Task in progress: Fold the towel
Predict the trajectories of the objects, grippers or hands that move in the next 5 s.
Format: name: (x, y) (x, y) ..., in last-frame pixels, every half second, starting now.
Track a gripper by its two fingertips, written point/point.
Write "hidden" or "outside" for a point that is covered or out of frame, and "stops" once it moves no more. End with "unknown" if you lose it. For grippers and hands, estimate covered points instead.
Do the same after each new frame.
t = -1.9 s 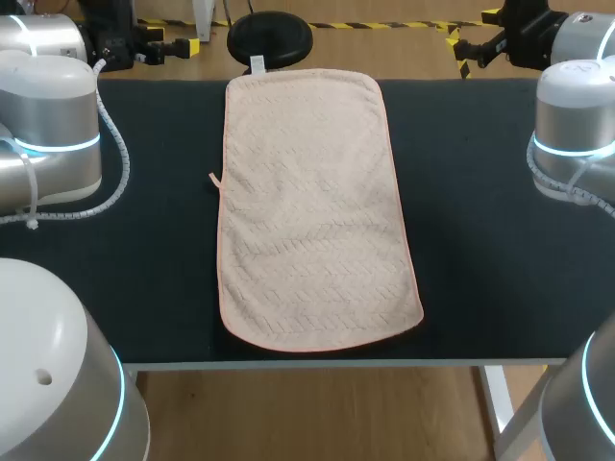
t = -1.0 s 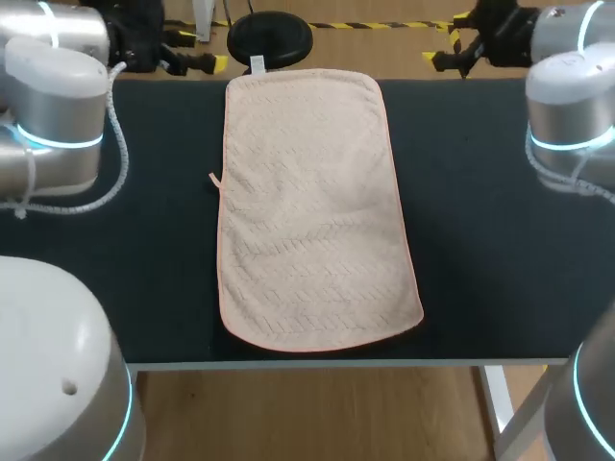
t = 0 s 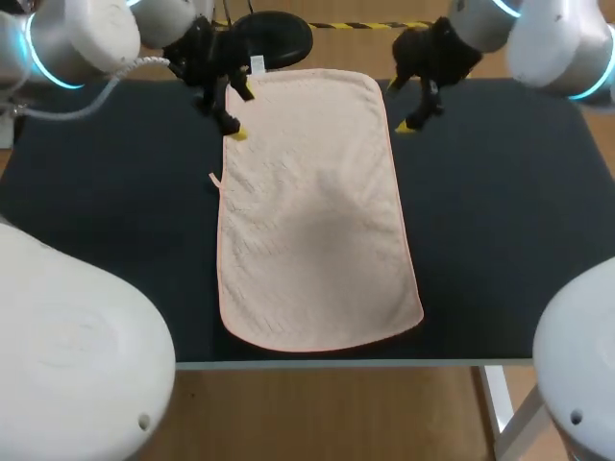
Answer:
pink towel: (312, 209) (312, 209) (312, 209) (312, 209) (312, 209) (312, 209) (312, 209) (312, 209) (312, 208) (312, 205) (315, 171)
robot's left gripper: (253, 101)/(249, 136) (257, 120)/(251, 152) (255, 131)/(253, 166) (255, 135)/(255, 169) (254, 140)/(252, 173) (252, 146)/(252, 177) (252, 156)/(251, 187) (254, 167)/(253, 181) (255, 173)/(255, 174) (255, 161)/(255, 161) (255, 88)/(255, 89)
robot's right gripper: (397, 132)/(391, 94) (388, 148)/(382, 115) (381, 167)/(379, 132) (385, 166)/(379, 132) (381, 178)/(377, 146) (376, 181)/(373, 151) (376, 184)/(373, 155) (377, 185)/(374, 161) (377, 175)/(376, 171) (376, 159)/(376, 159) (376, 89)/(376, 89)

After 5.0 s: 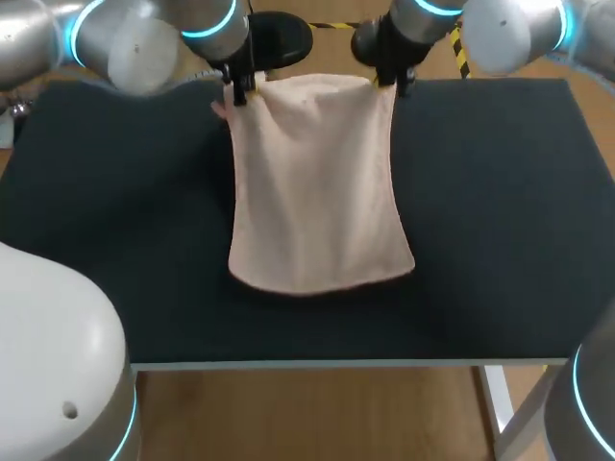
pink towel: (315, 171) (313, 81) (308, 29) (314, 41) (322, 90) (320, 119) (322, 151) (320, 167) stops
robot's left gripper: (255, 88)/(255, 89) outside outside outside (268, 20)/(268, 20) (261, 58)/(261, 59) (260, 103)/(260, 104) (266, 134)/(266, 134) (261, 135)/(261, 135) (254, 132)/(254, 132) (251, 115)/(255, 130)
robot's right gripper: (376, 89)/(376, 89) outside outside outside (398, 39)/(398, 38) (408, 69)/(408, 68) (406, 107)/(406, 107) (396, 130)/(396, 129) (381, 128)/(381, 127) (387, 126)/(387, 126) (388, 124)/(393, 106)

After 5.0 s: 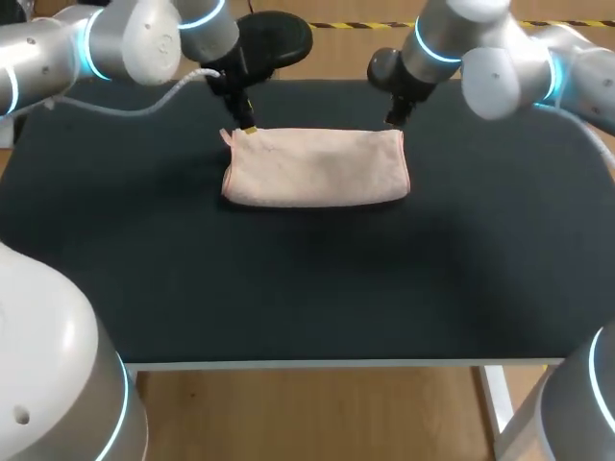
robot's left gripper: (251, 115)/(255, 130) (226, 105)/(229, 136) (223, 106)/(219, 134) (225, 103)/(219, 129) stops
robot's right gripper: (388, 124)/(393, 106) (387, 135)/(395, 99) (388, 143)/(392, 105) (387, 130)/(395, 93) (402, 134)/(424, 108) (404, 142)/(433, 133) (402, 127)/(429, 137) (402, 138)/(422, 161) (392, 147)/(412, 167) (382, 149)/(400, 170) (368, 151)/(385, 173)

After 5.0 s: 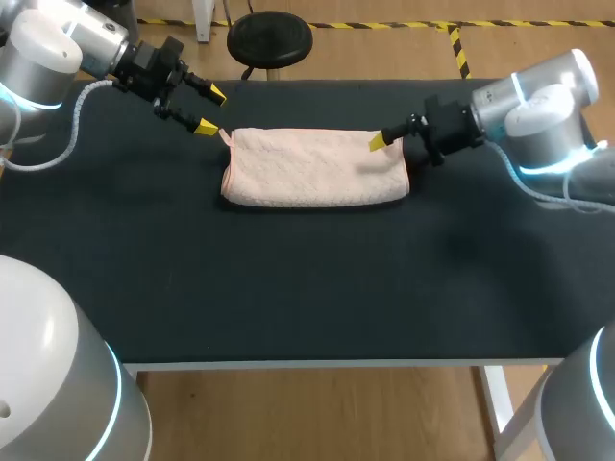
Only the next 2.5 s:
pink towel: (316, 168) (316, 167) (311, 163) (295, 156) (277, 160) (272, 162)
robot's right gripper: (368, 151)/(385, 173) (370, 158)/(379, 169) (364, 144)/(365, 145) (314, 123)/(316, 124) (269, 140)/(270, 141) (259, 144)/(261, 146)

